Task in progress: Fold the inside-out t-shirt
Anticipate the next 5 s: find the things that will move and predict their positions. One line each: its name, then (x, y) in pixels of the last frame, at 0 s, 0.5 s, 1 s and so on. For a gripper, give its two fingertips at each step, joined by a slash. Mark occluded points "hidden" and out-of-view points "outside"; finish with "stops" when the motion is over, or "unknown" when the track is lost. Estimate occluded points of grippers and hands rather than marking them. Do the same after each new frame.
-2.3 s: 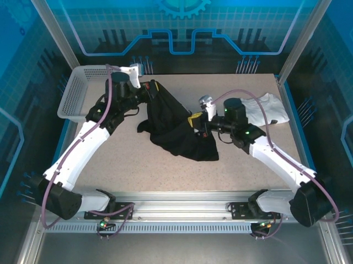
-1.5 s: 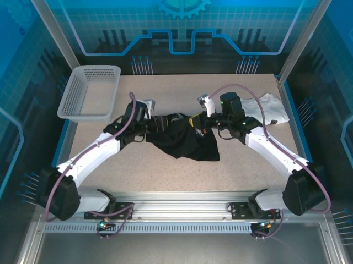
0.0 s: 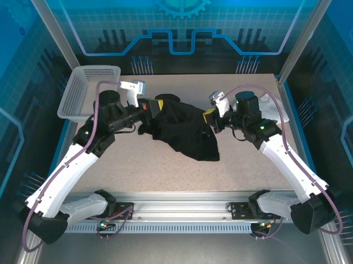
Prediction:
black t-shirt with floral print: (182, 127) (181, 126) (182, 127) (182, 132) (182, 131) (184, 123) (190, 126) (197, 129) (201, 131) (199, 132) (199, 134)
robot's left gripper: (162, 102)/(162, 102) (158, 97)/(158, 97) (168, 99)/(168, 99) (165, 114)/(165, 114) (164, 109)/(164, 109) (161, 95)/(161, 95) (151, 85)/(151, 85) (160, 110)/(160, 110) (160, 110)/(160, 110) (152, 109)/(152, 109) (138, 119)/(147, 118)
robot's right gripper: (204, 115)/(204, 115) (205, 112)/(205, 112) (200, 122)/(206, 116) (191, 130)/(198, 125) (191, 155)/(202, 149) (214, 113)/(214, 113) (227, 80)/(227, 79) (190, 134)/(198, 125) (175, 123)/(182, 114) (179, 114)/(179, 114) (175, 121)/(175, 121)

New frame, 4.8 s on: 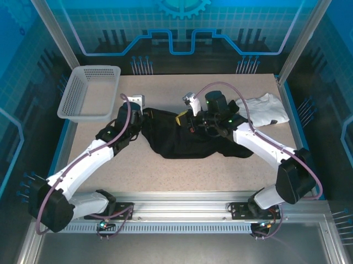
black t-shirt with floral print: (197, 133) (201, 135) (202, 135) (205, 135) (204, 137) stops
robot's left gripper: (147, 113)/(149, 112) (145, 125)/(156, 125) (168, 130)/(177, 131) (177, 126)/(177, 126) (177, 130)/(177, 130) (159, 135)/(165, 136) (170, 136)/(175, 138) (174, 128)/(174, 128) (167, 135)/(168, 135) (163, 128)/(171, 131) (167, 133)/(167, 133)
robot's right gripper: (177, 118)/(177, 118) (174, 122)/(174, 122) (178, 117)/(178, 117) (187, 115)/(191, 114) (186, 124)/(189, 122) (181, 123)/(181, 123) (179, 123)/(179, 123) (182, 122)/(182, 122) (187, 118)/(187, 118) (183, 122)/(183, 122) (188, 118)/(188, 118)

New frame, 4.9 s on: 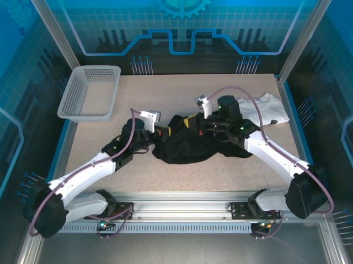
robot's left gripper: (170, 129)/(170, 129) (165, 151)/(166, 152) (169, 141)/(175, 144) (177, 138)/(183, 142) (184, 139)/(184, 140) (176, 138)/(176, 138) (176, 139)/(176, 139) (176, 138)/(176, 138) (158, 132)/(160, 132) (164, 143)/(170, 147) (172, 149)/(177, 152)
robot's right gripper: (185, 121)/(186, 121) (190, 121)/(190, 121) (196, 135)/(196, 135) (198, 134)/(198, 134) (204, 131)/(204, 131) (203, 125)/(205, 123) (195, 145)/(204, 138) (186, 153)/(192, 148) (185, 140)/(185, 140) (183, 138)/(183, 138) (184, 135)/(184, 135)

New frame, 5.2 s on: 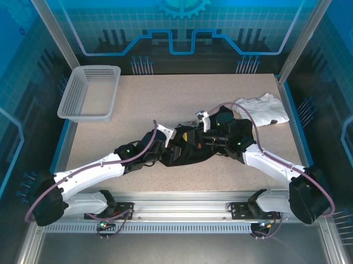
robot's left gripper: (171, 146)/(178, 149) (173, 145)/(173, 145) (173, 139)/(173, 139) (169, 136)/(169, 136) (170, 138)/(170, 138) (155, 131)/(155, 131) (147, 134)/(154, 136) (167, 140)/(171, 142) (174, 133)/(175, 133) (176, 127)/(177, 127) (172, 123)/(172, 123)
robot's right gripper: (184, 135)/(184, 135) (185, 133)/(185, 133) (188, 132)/(189, 132) (189, 131)/(191, 130) (179, 142)/(186, 132) (180, 133)/(180, 133) (175, 130)/(175, 130) (175, 130)/(175, 129) (183, 122)/(189, 119) (183, 148)/(188, 140) (179, 145)/(183, 139)

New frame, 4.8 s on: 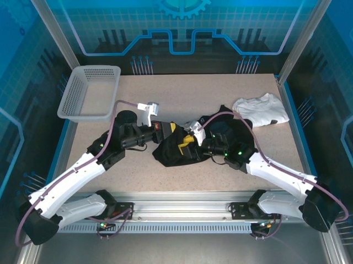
black t-shirt with floral print: (204, 139) (204, 139) (203, 139) (203, 139) (202, 139) (204, 140) (204, 142) (204, 145) (208, 141) (201, 134) (176, 124)
robot's left gripper: (174, 125)/(174, 125) (172, 124)/(173, 124) (161, 128)/(162, 128) (150, 142)/(157, 142) (156, 146)/(161, 146) (161, 145)/(161, 145) (177, 179)/(181, 182) (147, 141)/(159, 137) (164, 149)/(167, 148) (162, 104)/(162, 104) (142, 149)/(153, 148)
robot's right gripper: (179, 146)/(183, 141) (177, 138)/(179, 134) (176, 130)/(176, 130) (167, 127)/(167, 127) (168, 125)/(168, 125) (193, 121)/(193, 121) (221, 158)/(229, 155) (200, 130)/(213, 127) (185, 129)/(194, 125) (201, 79)/(201, 79) (208, 148)/(218, 144)

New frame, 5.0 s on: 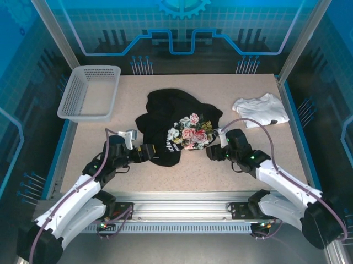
black t-shirt with floral print: (176, 124) (176, 125) (177, 128) (178, 135) (179, 136) (180, 137) (183, 140) (183, 140) (186, 138) (185, 140) (183, 141)
robot's left gripper: (142, 149)/(154, 148) (148, 139)/(160, 136) (153, 135)/(154, 135) (149, 139)/(149, 139) (149, 140)/(149, 140) (145, 130)/(145, 130) (143, 130)/(152, 130) (166, 133)/(176, 136) (180, 118)/(180, 118) (180, 122)/(180, 122) (180, 122)/(180, 122)
robot's right gripper: (208, 148)/(219, 145) (170, 123)/(181, 118) (188, 129)/(189, 129) (201, 147)/(209, 144) (176, 134)/(180, 131) (190, 115)/(190, 115) (185, 121)/(185, 121) (186, 120)/(186, 120) (207, 116)/(207, 116) (205, 127)/(212, 122) (185, 134)/(193, 127)

